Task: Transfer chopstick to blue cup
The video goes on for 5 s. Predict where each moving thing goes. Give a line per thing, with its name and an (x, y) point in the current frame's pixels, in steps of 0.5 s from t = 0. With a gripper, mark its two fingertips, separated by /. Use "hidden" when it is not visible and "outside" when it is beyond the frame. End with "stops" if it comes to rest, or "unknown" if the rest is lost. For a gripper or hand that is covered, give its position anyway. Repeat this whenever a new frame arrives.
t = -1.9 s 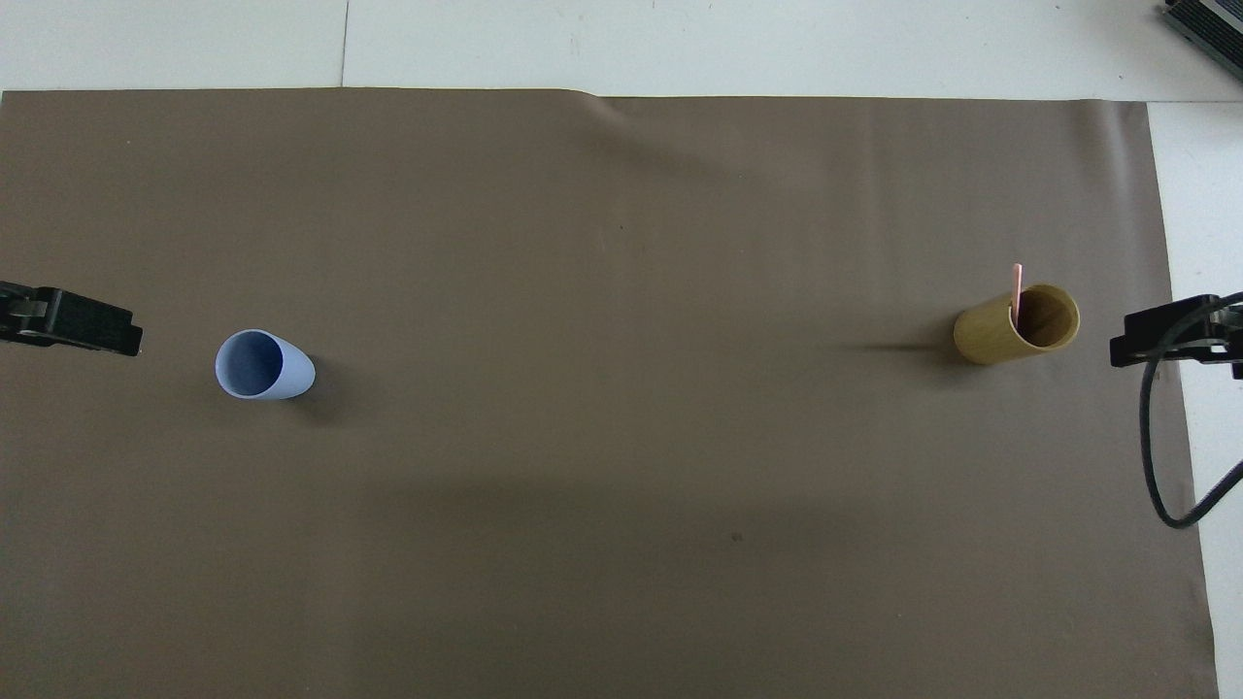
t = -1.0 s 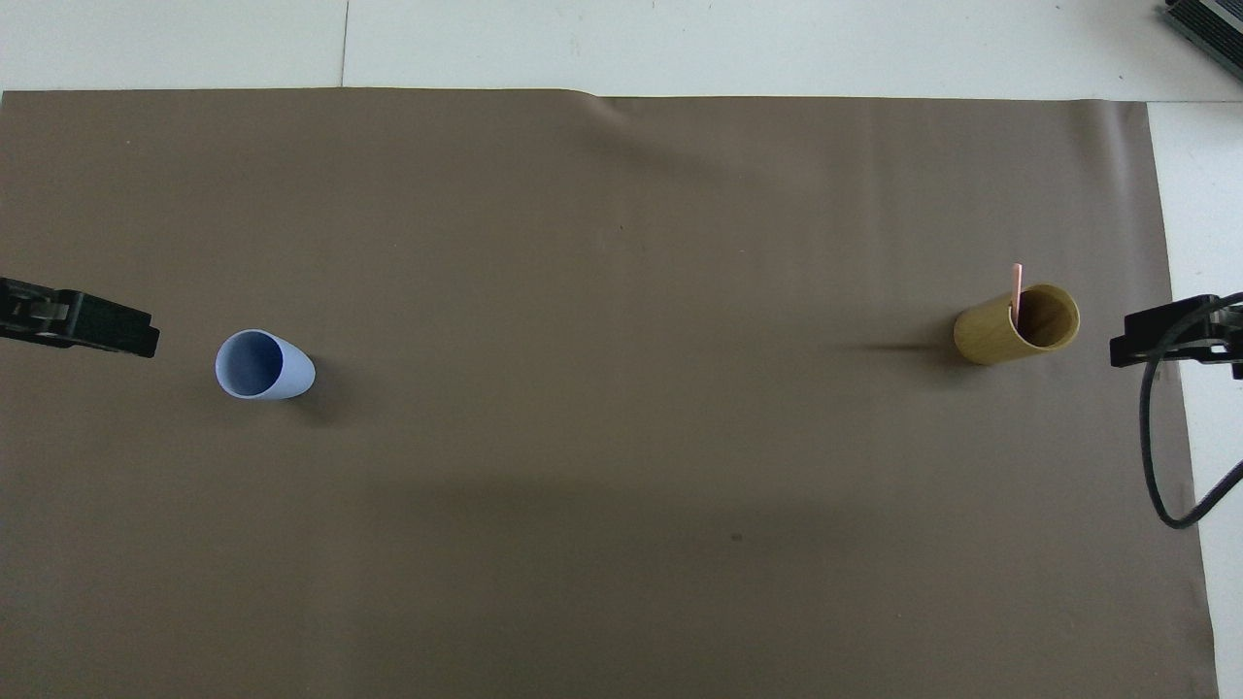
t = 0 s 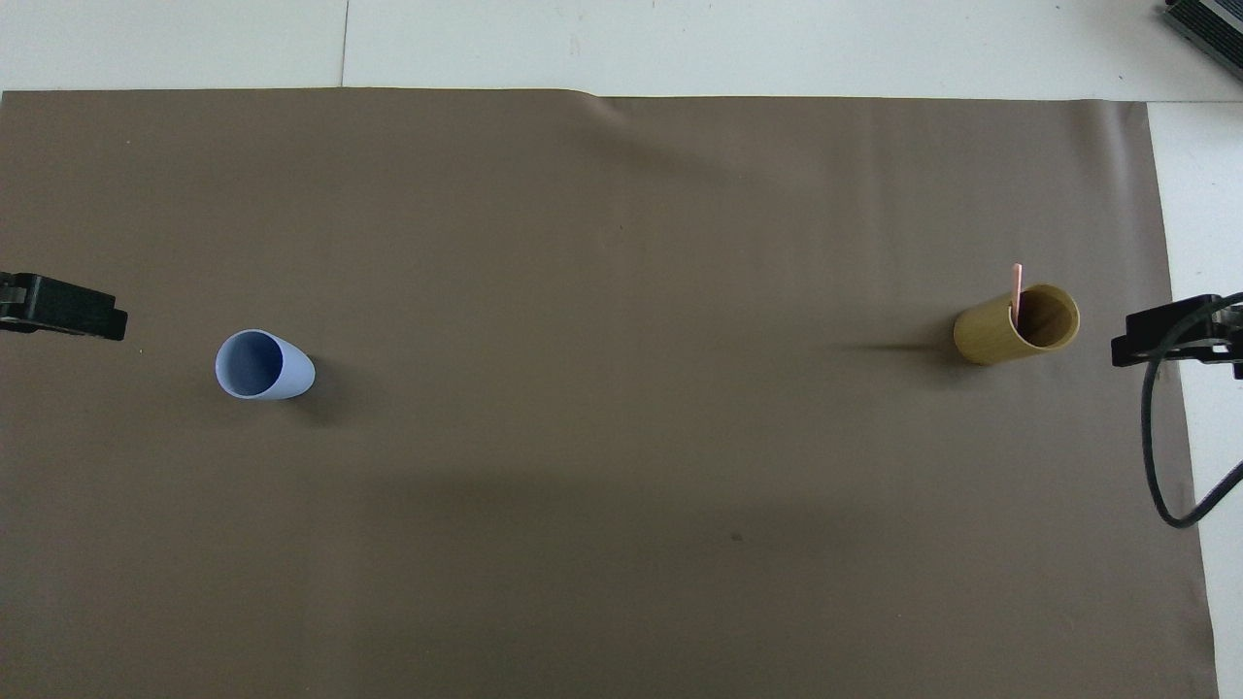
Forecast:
blue cup: (264, 365) (264, 365) (264, 365) (264, 365) (264, 365) (264, 365) (264, 365) (267, 365) (319, 362) (451, 379) (575, 416)
robot's left gripper: (108, 322)/outside (113, 319)/outside (94, 315)/outside (102, 300)/outside (201, 331)/(111, 328) (244, 370)/(166, 366) (243, 373)/(182, 371) (234, 366)/(231, 366) (266, 358)/(263, 359) (433, 371)/(429, 371) (552, 422)/(548, 423)
robot's right gripper: (1237, 363)/(1123, 352) (1234, 348)/(1120, 336) (1235, 349)/(1121, 337) (1235, 349)/(1121, 337) (1235, 350)/(1121, 338) (1234, 351)/(1121, 339) (1235, 352)/(1121, 340) (1236, 352)/(1122, 340) (1236, 343)/(1123, 331) (1211, 314)/(1104, 321) (1172, 257)/(1098, 310)

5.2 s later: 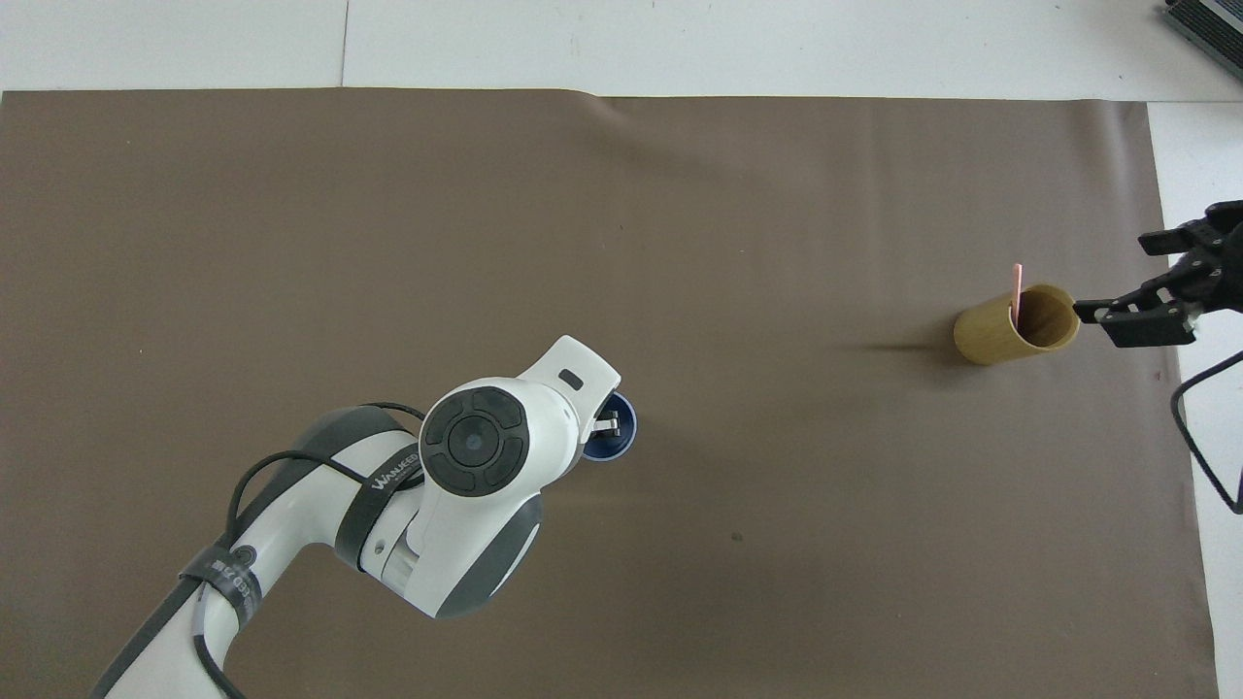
blue cup: (604, 427) (626, 440) stops
pink chopstick: (1016, 305) (1016, 305) (1016, 305) (1016, 305) (1016, 305) (1016, 305) (1018, 305) (1024, 304) (1046, 300) (1070, 289) (979, 272)
robot's left gripper: (572, 424)/(568, 425) (613, 424)/(578, 427) (602, 408)/(523, 411) (413, 366)/(324, 364) (222, 309)/(115, 302) (152, 293)/(40, 284) (160, 319)/(48, 309) (154, 339)/(43, 331) (151, 348)/(38, 340) stops
robot's right gripper: (1145, 244)/(1083, 307) (1093, 228)/(1055, 297) (1060, 230)/(1023, 297) (1012, 220)/(978, 282) (1026, 233)/(1002, 278) (1010, 239)/(993, 272) (999, 255)/(996, 261) (1002, 252)/(998, 258) (1039, 233)/(1035, 239) (1060, 214)/(1056, 220) (1001, 177)/(995, 182)

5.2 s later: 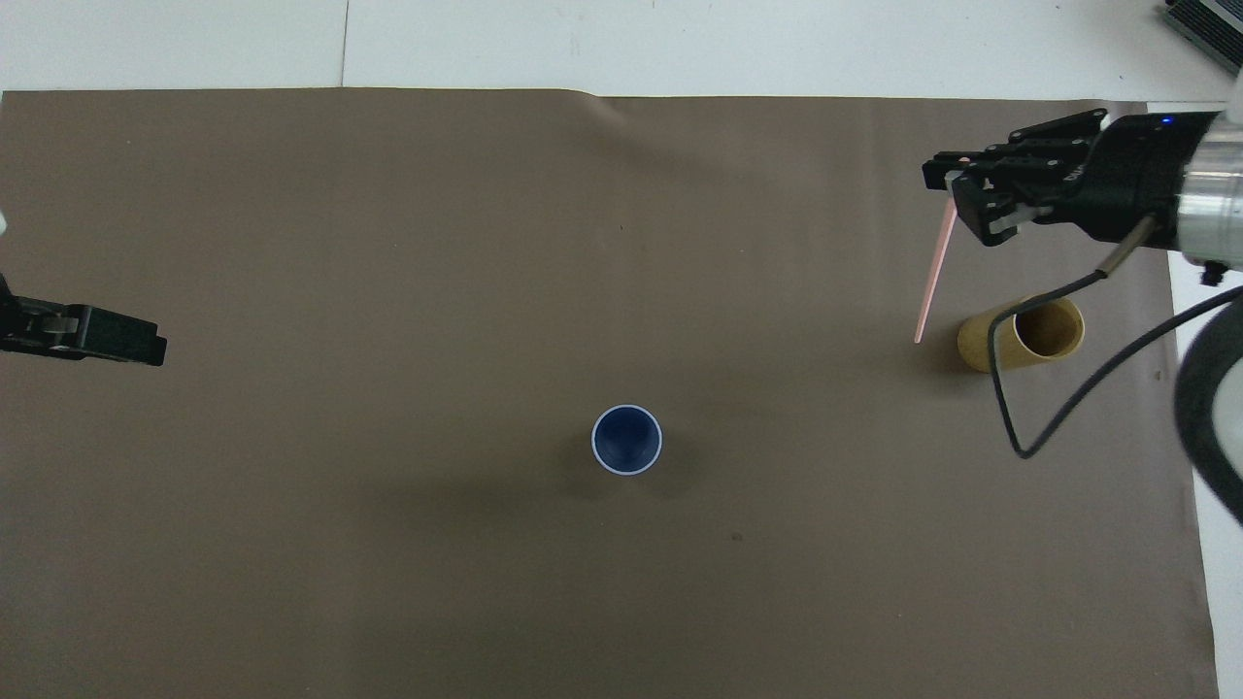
pink chopstick: (936, 266) (698, 314) (625, 359) (622, 384) (626, 396) (611, 407) (602, 412) stops
robot's right gripper: (933, 166)/(926, 172) (666, 199)/(658, 204) (594, 252)/(586, 256) (590, 288)/(583, 293) (591, 301)/(584, 305) (599, 304)/(565, 324) (664, 262)/(590, 300) (790, 219)/(712, 244) (953, 264)/(862, 274) (1091, 297)/(986, 285) (1207, 333)/(1100, 306)

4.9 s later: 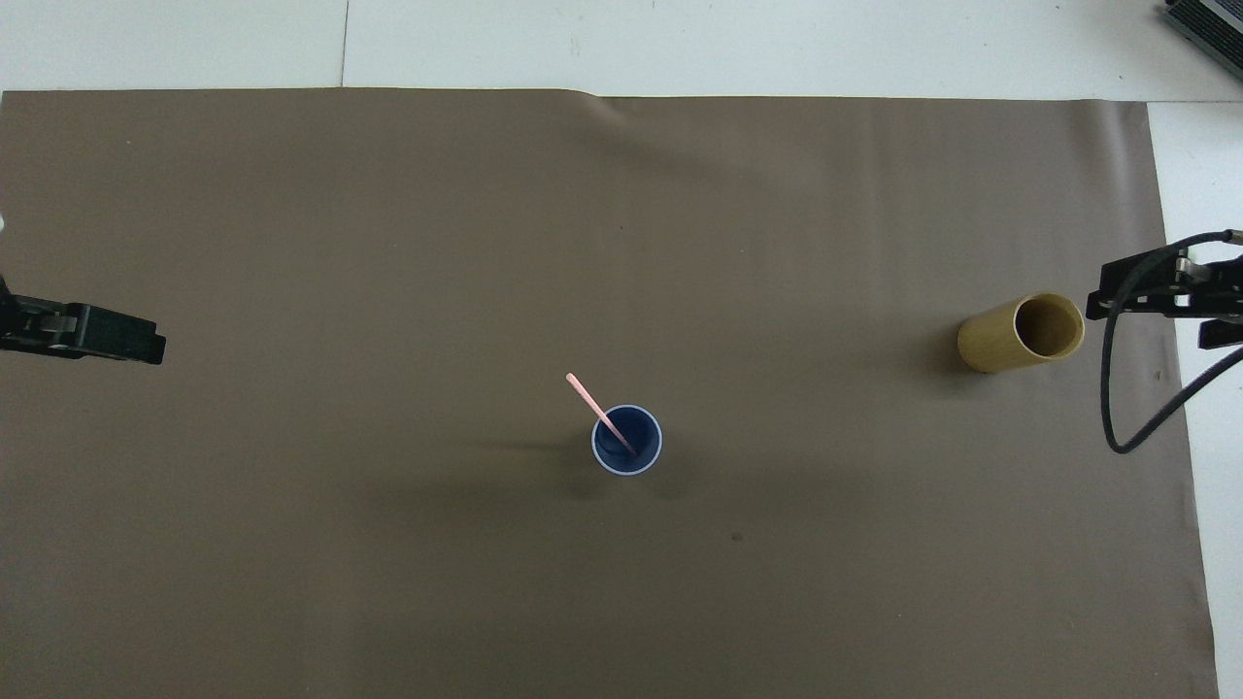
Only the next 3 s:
robot's right gripper: (1202, 332)/(1095, 306) (1221, 325)/(1111, 306) outside/(1130, 368) outside/(1128, 375) outside/(1132, 375) stops

